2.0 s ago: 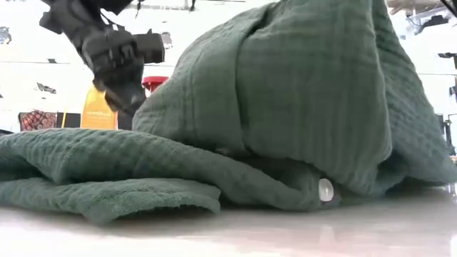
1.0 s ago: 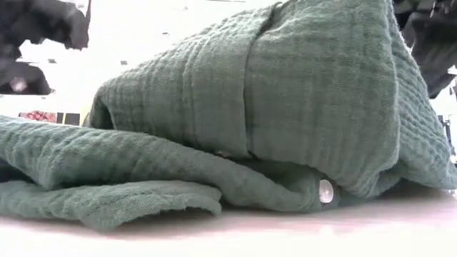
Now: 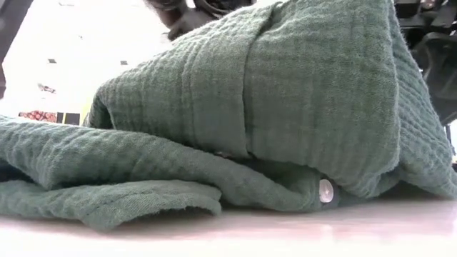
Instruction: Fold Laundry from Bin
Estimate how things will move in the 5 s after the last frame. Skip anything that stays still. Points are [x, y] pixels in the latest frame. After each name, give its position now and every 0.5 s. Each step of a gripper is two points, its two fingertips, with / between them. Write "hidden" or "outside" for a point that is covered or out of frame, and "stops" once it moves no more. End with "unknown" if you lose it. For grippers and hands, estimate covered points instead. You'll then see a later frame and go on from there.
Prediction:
green button-up shirt: [250, 121] [233, 121] [217, 121] [204, 121] [205, 120] [213, 117] [224, 95] [199, 100] [149, 131] [145, 146] [146, 148]
robot's left gripper: [291, 95]/[293, 84] [272, 152]/[273, 145] [247, 66]/[247, 66] [237, 51]/[237, 51] [239, 55]/[239, 55] outside outside [97, 24]/[97, 24] outside outside outside
robot's right gripper: [411, 123]/[402, 137] [401, 127]/[396, 138] [379, 107]/[377, 117] [350, 149]/[343, 149] [349, 172]/[340, 171] [317, 30]/[316, 30] outside outside outside/[223, 13] [289, 22]/[277, 49] [284, 25]/[272, 50]

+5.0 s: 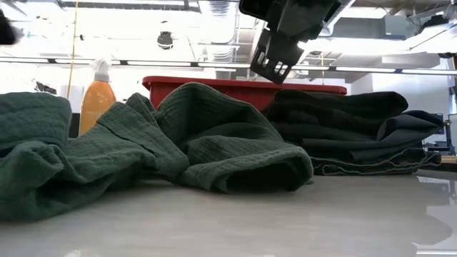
green button-up shirt: [146, 148] [146, 148] [146, 148] [151, 148] [156, 147] [161, 146] [145, 136] [130, 126] [130, 110] [189, 71] [238, 44]
robot's left gripper: outside outside [177, 19]/outside [95, 86]/[36, 39] [72, 124]/[3, 100] [33, 140]/[30, 140] outside outside outside outside outside
robot's right gripper: [284, 25]/[272, 50] [331, 28]/[320, 58] outside outside outside outside [415, 13]/[395, 48] [309, 82]/[300, 92] [248, 136]/[255, 148] [287, 30]/[287, 31] outside

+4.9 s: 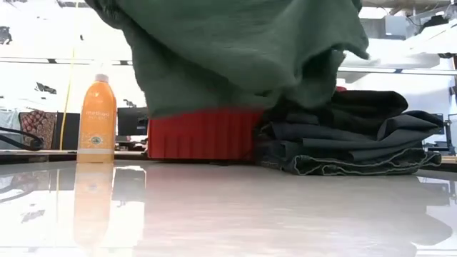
green button-up shirt: [236, 39] [237, 98] [228, 163] [228, 161] [228, 162] [233, 151] [252, 102] [256, 99] [234, 114] [228, 128] [230, 124]
robot's right gripper: outside outside outside [394, 94]/[399, 112] [359, 127]/[360, 138] [341, 118]/[340, 120] [398, 8]/[397, 10] outside outside outside outside

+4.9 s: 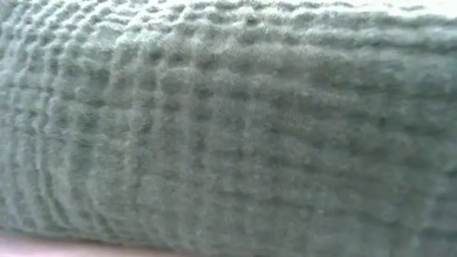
green button-up shirt: [228, 128] [236, 107] [260, 56] [275, 48] [241, 125] [218, 161] [216, 160] [206, 153] [196, 146] [200, 148] [200, 150]
robot's right gripper: outside outside outside outside outside outside outside/[453, 135] [436, 101]/[430, 112] outside [377, 60]/[375, 87] [333, 124]/[327, 139]

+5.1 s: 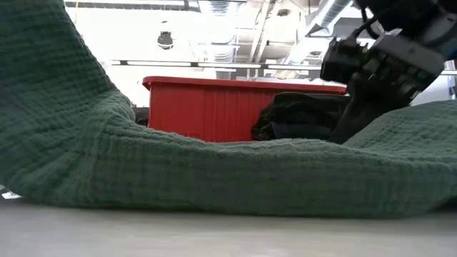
green button-up shirt: [200, 150] [200, 150] [202, 149] [223, 138] [228, 153] [226, 167] [216, 179] [214, 182] [214, 182] [209, 176] [221, 125]
robot's right gripper: [330, 138]/[325, 150] [329, 131]/[323, 142] [339, 147]/[336, 151] outside outside outside outside outside outside outside outside

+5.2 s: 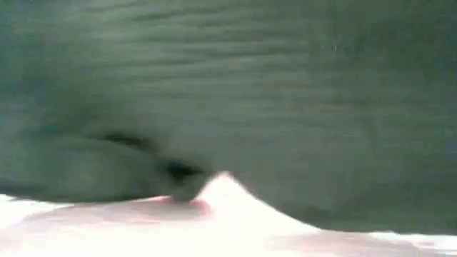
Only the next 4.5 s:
green button-up shirt: [228, 100] [228, 118] [254, 71] [243, 59] [239, 69] [239, 84] [236, 86] [230, 74] [250, 111] [235, 96]

